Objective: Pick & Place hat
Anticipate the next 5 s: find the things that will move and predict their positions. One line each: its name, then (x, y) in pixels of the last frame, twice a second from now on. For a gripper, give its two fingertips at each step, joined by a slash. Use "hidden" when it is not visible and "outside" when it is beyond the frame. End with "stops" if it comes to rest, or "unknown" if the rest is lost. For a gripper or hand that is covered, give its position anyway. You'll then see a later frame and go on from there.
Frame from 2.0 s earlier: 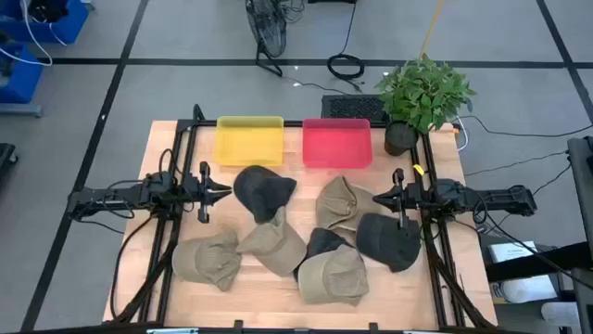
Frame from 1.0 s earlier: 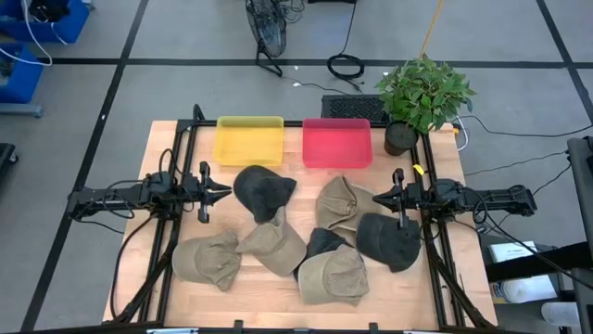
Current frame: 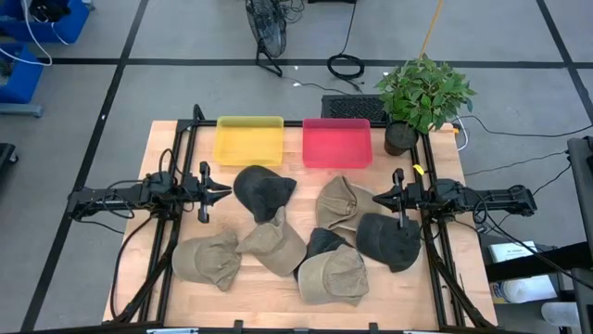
tan baseball cap: (347, 206) (347, 206) (347, 206) (347, 206) (347, 206) (347, 206) (350, 204) (335, 190) (330, 171) (327, 151) (325, 131)
robot's right gripper: (370, 201)/(370, 201) (368, 193)/(368, 193) (330, 190)/(330, 190) (309, 200)/(309, 199) (321, 224)/(319, 212) (333, 232)/(331, 217) (345, 227)/(345, 221) (337, 207)/(337, 206) (335, 176)/(335, 176) (329, 142)/(330, 141) (325, 128)/(325, 128)

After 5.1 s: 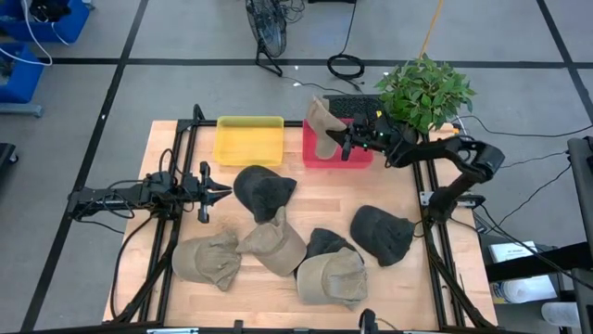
tan baseball cap: (324, 127) (323, 126) (327, 126) (336, 127) (337, 128) (336, 127) (334, 125) (336, 128) (339, 132) (342, 135) (343, 136)
robot's right gripper: (327, 129)/(327, 129) (330, 135)/(330, 134) (331, 135)/(332, 134) (341, 130)/(341, 129) (343, 137)/(346, 134) (340, 132)/(342, 129) (339, 129)/(339, 129) (347, 134)/(347, 134) (352, 139)/(353, 138) (355, 140)/(360, 135) (352, 149)/(358, 141)

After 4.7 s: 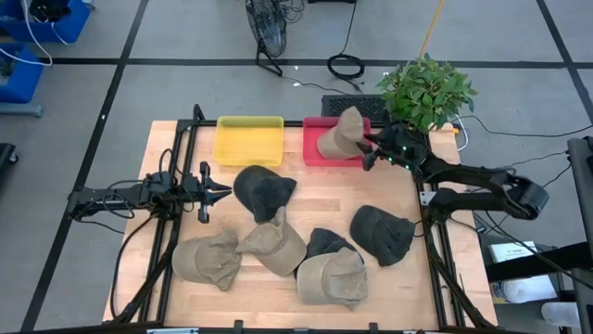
tan baseball cap: (208, 260) (208, 260) (208, 260) (208, 260) (208, 260) (208, 260) (208, 260) (208, 260) (206, 266) (228, 229) (257, 185)
robot's left gripper: (233, 189)/(233, 192) (233, 189)/(233, 192) (233, 189)/(233, 192) (229, 184)/(229, 187) (240, 188)/(240, 188) (223, 214)/(224, 216) (212, 226)/(217, 240) (210, 238)/(214, 252) (210, 249)/(210, 249) (220, 218)/(220, 219) (249, 169)/(249, 170)
robot's right gripper: (356, 141)/(363, 134) (347, 157)/(351, 151) (339, 176)/(340, 176) (344, 185)/(344, 185) (345, 181)/(345, 181) (363, 185)/(363, 185) (363, 180)/(363, 180) (361, 179)/(361, 179) (358, 179)/(358, 179) (351, 177)/(351, 177) (333, 175)/(336, 169)

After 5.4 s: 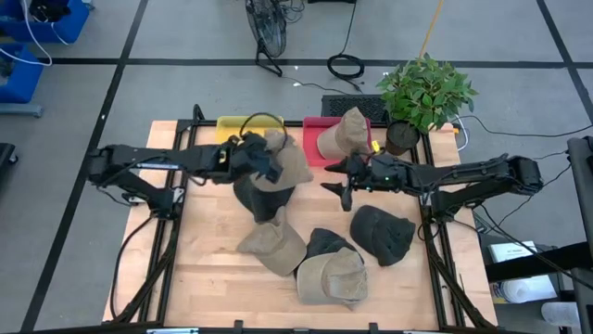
tan baseball cap: (282, 162) (293, 164) (304, 165) (315, 161) (328, 149) (340, 136) (347, 129) stops
robot's left gripper: (271, 150)/(272, 150) (291, 148)/(292, 148) (295, 147)/(299, 151) (278, 145)/(287, 155) (254, 142)/(262, 150) (253, 148)/(260, 156) (249, 152)/(257, 159) (265, 162)/(272, 171) (274, 175)/(281, 184) (280, 192)/(283, 202) (287, 176)/(286, 186)
robot's right gripper: (320, 181)/(323, 167) (304, 178)/(310, 164) (308, 165)/(308, 164) (318, 141)/(318, 141) (332, 121)/(332, 121) (328, 130)/(328, 130) (340, 126)/(345, 122) (345, 157)/(351, 147) (355, 172)/(358, 163) (359, 180)/(362, 172) (355, 176)/(358, 169)

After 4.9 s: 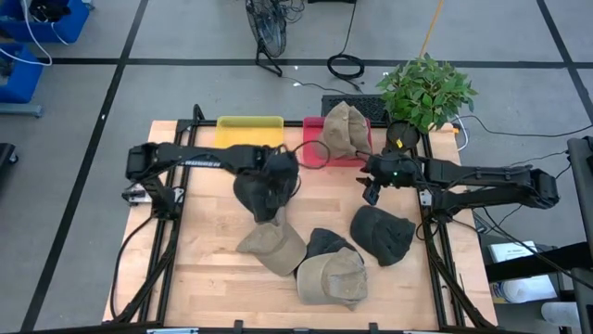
black baseball cap: (263, 192) (263, 192) (262, 192) (262, 192) (262, 193) (263, 193) (261, 194) (257, 194) (260, 174) (264, 145) (256, 126)
robot's left gripper: (285, 177)/(285, 187) (284, 183)/(279, 191) (281, 186)/(277, 192) (276, 201)/(276, 201) (279, 188)/(278, 192) (284, 178)/(279, 193) (282, 188)/(277, 195) (276, 187)/(276, 187) (263, 148)/(264, 149) (256, 121)/(257, 122) (239, 110)/(240, 110)
robot's right gripper: (355, 177)/(359, 170) (353, 172)/(357, 166) (352, 171)/(356, 166) (351, 174)/(354, 169) (351, 178)/(353, 173) (351, 176)/(353, 172) (349, 169)/(351, 165) (348, 169)/(351, 165) (347, 172)/(349, 168) (347, 173)/(349, 169) (347, 167)/(349, 162)

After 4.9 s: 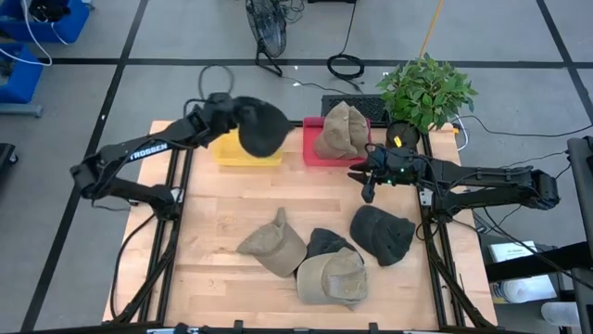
black baseball cap: (259, 126) (244, 127) (244, 129) stops
robot's left gripper: (245, 109)/(246, 108) (223, 114)/(224, 114) (219, 118)/(226, 114) (213, 101)/(224, 98) (247, 108)/(247, 108) (277, 147)/(277, 147) (288, 193)/(288, 193) (271, 206)/(271, 207) (254, 195)/(254, 195) stops
robot's right gripper: (347, 171)/(349, 166) (350, 150)/(352, 146) (352, 143)/(354, 140) (353, 141)/(355, 139) (353, 141)/(355, 140) (352, 143)/(353, 142) (348, 169)/(348, 169) (345, 187)/(345, 187) (360, 201)/(360, 201) (363, 237)/(363, 237) (366, 258)/(368, 257)

